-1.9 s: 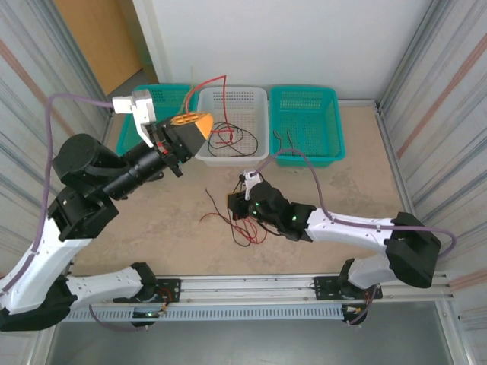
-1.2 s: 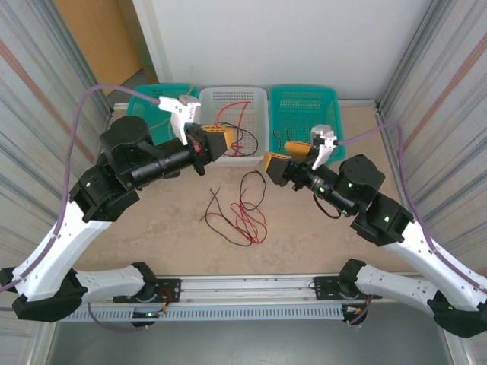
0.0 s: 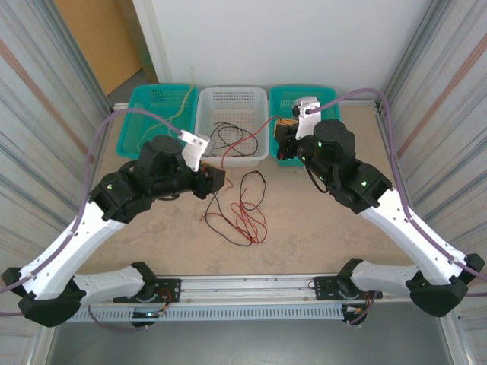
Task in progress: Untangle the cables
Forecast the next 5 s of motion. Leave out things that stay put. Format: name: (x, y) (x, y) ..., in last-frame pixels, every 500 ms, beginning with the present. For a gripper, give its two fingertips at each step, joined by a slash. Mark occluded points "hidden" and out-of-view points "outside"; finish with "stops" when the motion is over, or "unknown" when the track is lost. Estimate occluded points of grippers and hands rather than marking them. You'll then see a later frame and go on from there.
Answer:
red cable: (242, 144) (279, 122) (299, 99) (300, 122) (300, 127) stops
robot's left gripper: (219, 170)/(227, 174) (209, 175)/(229, 183) (196, 182)/(215, 185) (198, 180)/(217, 183) (196, 184)/(216, 186) (197, 198)/(215, 197) stops
robot's right gripper: (279, 123)/(279, 123) (304, 91)/(304, 91) (327, 71)/(327, 71) (319, 82)/(329, 86) (312, 120)/(327, 125) (258, 175)/(274, 171) (245, 228)/(259, 224) (242, 222)/(254, 219) (255, 211)/(269, 209) (262, 214)/(277, 212) (256, 213)/(263, 212)

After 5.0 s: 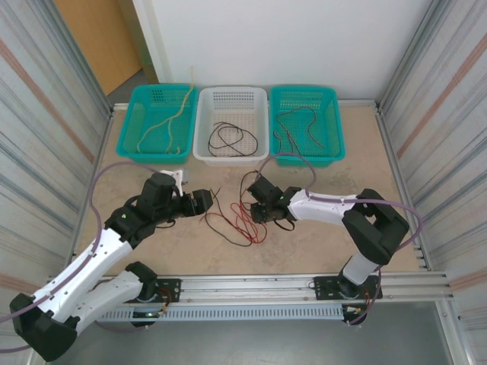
long red cable: (247, 221) (245, 214) (242, 208) (244, 206) (246, 204) (248, 202) (272, 193) (295, 185) (293, 181) (273, 181) (263, 179)
black cable: (242, 198) (237, 202) (232, 207) (234, 205) (236, 204) (237, 202) (235, 198) (232, 193) (226, 203) (215, 224) (210, 232)
robot's left gripper: (195, 200)/(212, 198) (201, 198)/(215, 197) (220, 200)/(231, 201) (224, 198)/(235, 199) (217, 193)/(233, 195) (220, 186)/(234, 190) (230, 181)/(233, 183) (210, 184)/(211, 184) (212, 204)/(218, 205) (232, 176)/(240, 178) (250, 187)/(252, 187)
robot's right gripper: (256, 213)/(263, 212) (251, 210)/(251, 210) (254, 198)/(254, 198) (258, 195)/(258, 195) (264, 191)/(264, 191) (264, 192)/(264, 192) (263, 193)/(264, 193) (303, 177)/(303, 177) (310, 174)/(310, 174) (286, 170)/(286, 170) (278, 169)/(278, 169)

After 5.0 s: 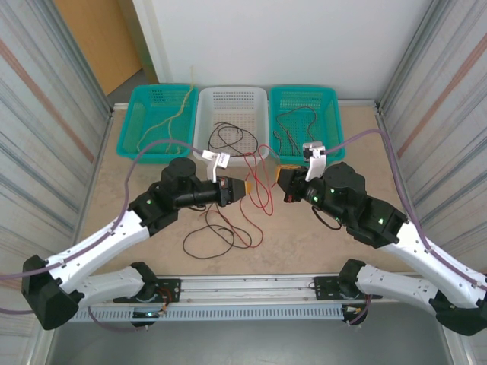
long red cable: (263, 179) (249, 173) (241, 169) (242, 169) (314, 127) (310, 75) (297, 114) (296, 129) stops
robot's left gripper: (250, 187)/(252, 187) (231, 177)/(231, 177) (151, 169)/(151, 169) (170, 184)/(170, 184) (186, 180)/(200, 176) (193, 183)/(207, 178) (195, 185)/(209, 181) (189, 195)/(205, 191) (191, 208)/(204, 203) (204, 211)/(211, 209) (204, 207)/(212, 206)
robot's right gripper: (278, 168)/(278, 168) (289, 165)/(289, 165) (331, 168)/(331, 168) (318, 156)/(318, 156) (337, 100)/(337, 100) (356, 53)/(356, 53) (330, 88)/(333, 89) (308, 128)/(322, 132) (256, 189)/(269, 186) (256, 214)/(266, 213) (257, 210)/(269, 208)

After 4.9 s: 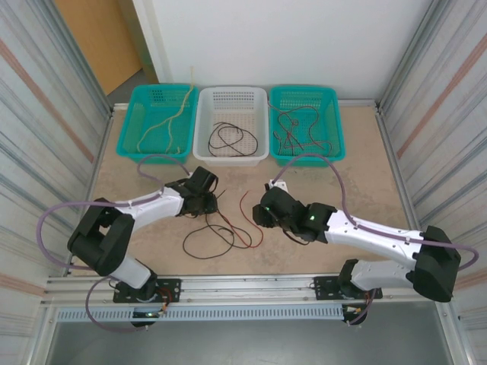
black cable: (210, 232) (210, 232) (219, 201) (226, 174) (246, 150) (271, 136) (277, 130) (283, 132) (287, 138) (284, 142) (264, 130)
black cable: (227, 225) (230, 225) (236, 219) (245, 218) (250, 224) stops
robot's left gripper: (204, 207)/(213, 206) (210, 206)/(211, 206) (213, 161)/(213, 161) (213, 142)/(213, 142) (208, 141)/(223, 145) (232, 167)/(246, 180) (257, 171)/(272, 198) (268, 181)/(269, 182) (259, 191)/(260, 191) (259, 151)/(259, 151) (234, 85)/(235, 86)
robot's right gripper: (257, 210)/(268, 209) (258, 208)/(269, 207) (241, 208)/(257, 203) (218, 185)/(228, 179) (224, 176)/(224, 175) (254, 136)/(254, 136) (261, 125)/(261, 125) (273, 114)/(273, 114) (301, 102)/(302, 102) (316, 105)/(331, 112) (323, 145)/(339, 152)

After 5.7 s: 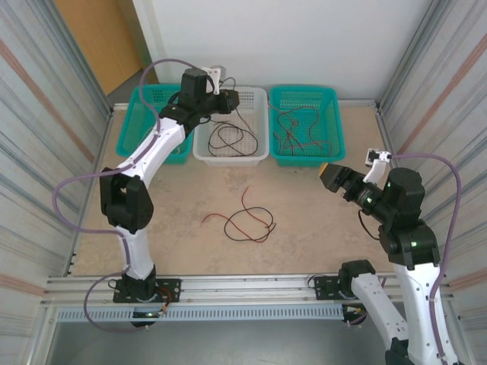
black cable: (236, 114) (238, 119) (239, 123) (240, 127) stops
black cable: (250, 224) (250, 224) (250, 224) (250, 224) (250, 224) (250, 224) (254, 226) (257, 227) stops
robot's left gripper: (232, 97)/(238, 97) (222, 109)/(240, 109) (215, 168)/(229, 172) (195, 199)/(209, 200) (205, 202)/(216, 202) (206, 201)/(217, 201) (208, 198)/(221, 198) (216, 189)/(233, 191) (216, 192)/(232, 194) (214, 193)/(230, 195) (213, 196)/(229, 198)
robot's right gripper: (323, 166)/(339, 171) (307, 186)/(321, 191) (264, 204)/(280, 205) (250, 212)/(262, 211) (256, 220)/(267, 218) (265, 223)/(269, 222) (268, 209)/(268, 209) (252, 174)/(253, 174) (265, 198)/(283, 195) (276, 229)/(287, 227) (277, 227)/(284, 226)

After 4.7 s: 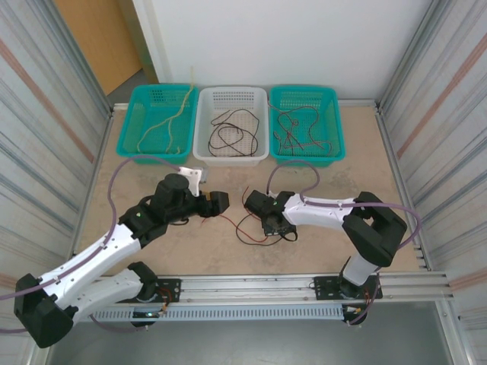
black cable: (258, 230) (258, 230) (256, 226) (248, 204) (245, 191) (247, 192) (249, 196) (249, 184) (251, 171) (250, 133) (236, 100)
robot's left gripper: (213, 196)/(229, 198) (213, 196)/(229, 198) (212, 195)/(229, 198) (223, 191)/(240, 198) (231, 184)/(239, 189) (231, 184)/(239, 191) (237, 185)/(239, 187) (236, 179)/(237, 180) (236, 167)/(237, 168) (243, 135)/(243, 135) (216, 87)/(216, 87)
robot's right gripper: (277, 227)/(280, 227) (279, 228)/(284, 227) (284, 225)/(285, 225) (269, 190)/(269, 190) (270, 181)/(270, 181) (275, 179)/(275, 179) (278, 181)/(278, 181) (278, 184)/(298, 176) (280, 191)/(296, 189) (278, 204)/(291, 203) (273, 208)/(286, 207)

